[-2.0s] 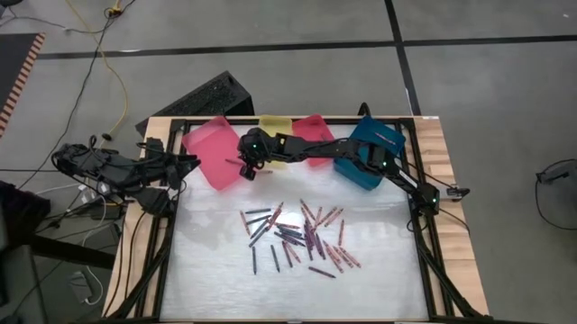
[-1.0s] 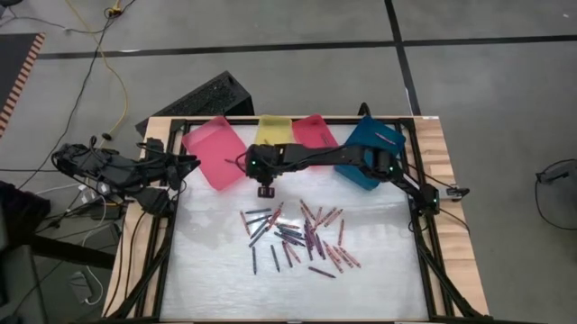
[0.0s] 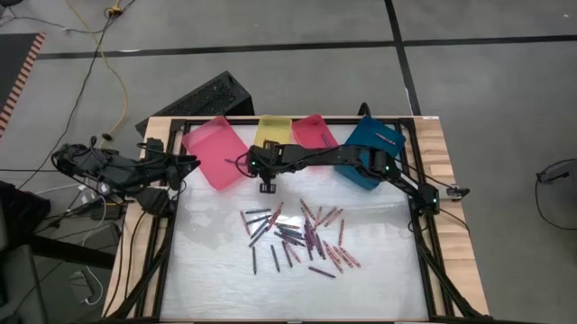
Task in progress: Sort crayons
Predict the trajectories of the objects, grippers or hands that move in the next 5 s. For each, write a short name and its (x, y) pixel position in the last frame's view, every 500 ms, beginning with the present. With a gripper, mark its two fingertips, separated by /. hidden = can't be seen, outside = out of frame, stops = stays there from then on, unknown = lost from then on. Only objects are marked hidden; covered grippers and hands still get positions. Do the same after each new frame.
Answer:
robot's right gripper: (261, 171)/(262, 168) (263, 170)/(263, 170) (265, 174)/(265, 174) (261, 192)/(260, 189) (264, 191)/(262, 183) (267, 194)/(265, 187) (268, 191)/(268, 190) (258, 190)/(258, 190) (243, 169)/(243, 169) (253, 143)/(253, 143) (265, 133)/(265, 132)

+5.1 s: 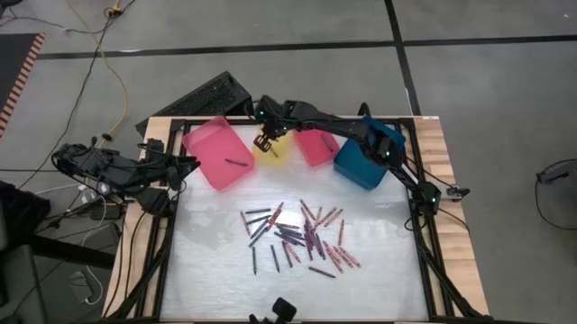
robot's right gripper: (265, 134)/(265, 133) (269, 142)/(269, 142) (272, 144)/(273, 143) (272, 147)/(273, 145) (282, 148)/(283, 146) (301, 189)/(303, 186) (313, 238)/(315, 235) (328, 263)/(330, 260) (321, 278)/(322, 275) (315, 276)/(319, 268) (314, 276)/(318, 265)

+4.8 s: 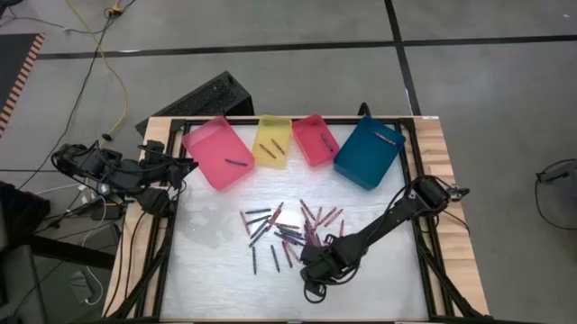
robot's right gripper: (315, 276)/(319, 264) (314, 275)/(317, 264) (313, 279)/(317, 268) (317, 274)/(318, 271) (315, 275)/(315, 275) (311, 284)/(311, 284) (277, 240)/(277, 240) (240, 167)/(240, 166) (233, 142)/(233, 142) (222, 152)/(222, 152) (227, 160)/(229, 158)

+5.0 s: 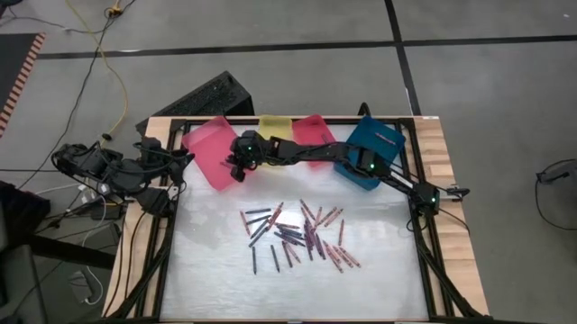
robot's left gripper: (191, 151)/(196, 154) (192, 153)/(197, 157) (193, 156)/(198, 160) (193, 157)/(198, 161) (196, 162)/(201, 166) (195, 162)/(200, 168) (198, 169)/(202, 174) (208, 195)/(209, 201) (210, 199)/(210, 205) (210, 197)/(210, 203) (210, 192)/(211, 198)
robot's right gripper: (227, 160)/(229, 158) (238, 154)/(239, 151) (256, 202)/(256, 199) (254, 206)/(254, 202) (254, 207)/(254, 203) (258, 213)/(258, 204) (257, 213)/(257, 204) (256, 214)/(257, 204) (261, 218)/(261, 210) (261, 214)/(262, 212) (262, 210)/(262, 210)

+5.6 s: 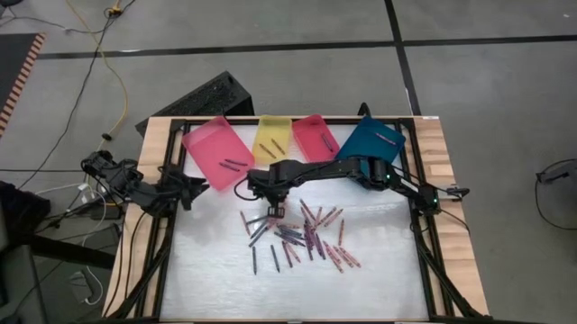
dark blue crayon: hidden hidden hidden hidden (314, 136) (316, 147) stops
robot's right gripper: (274, 198)/(274, 198) (287, 192)/(287, 191) (295, 182)/(295, 182) (314, 164)/(314, 164) (313, 139)/(314, 138) (313, 147)/(314, 147) (314, 146)/(316, 144) (293, 143)/(295, 139) (299, 186)/(301, 182) (299, 202)/(302, 198) (305, 217)/(308, 213)

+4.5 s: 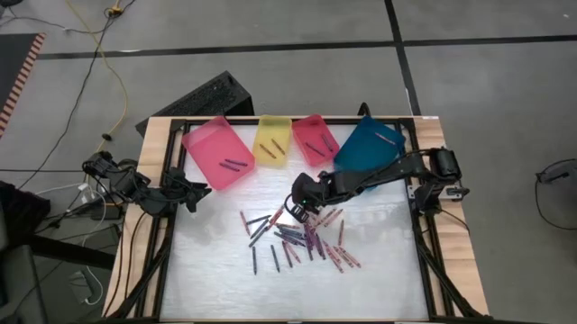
brown crayon: (307, 218) hidden hidden hidden hidden hidden (294, 160) hidden (286, 136) (281, 137) (279, 140)
robot's right gripper: (299, 202)/(302, 198) (305, 217)/(308, 213) (307, 218)/(308, 217) (306, 217)/(306, 217) (298, 197)/(298, 197) (298, 167)/(298, 167) (292, 157)/(292, 157) (327, 148)/(328, 148) (291, 132)/(291, 132) (274, 136)/(275, 136) (276, 138)/(276, 138)

